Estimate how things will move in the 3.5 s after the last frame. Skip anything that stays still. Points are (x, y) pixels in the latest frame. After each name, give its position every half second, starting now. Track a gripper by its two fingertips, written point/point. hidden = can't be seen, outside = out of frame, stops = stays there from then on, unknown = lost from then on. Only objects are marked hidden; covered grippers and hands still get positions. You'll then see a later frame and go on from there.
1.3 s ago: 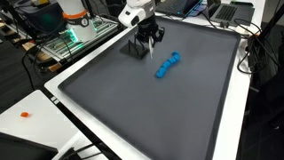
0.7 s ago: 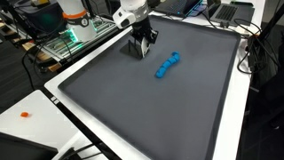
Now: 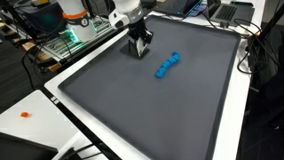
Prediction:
gripper: (144, 45)/(145, 46) (143, 48)/(145, 48) (144, 49)/(145, 50) (143, 49)/(147, 50) (139, 43)/(152, 45) (133, 36)/(150, 36) (133, 31)/(152, 27) (138, 28)/(156, 20)

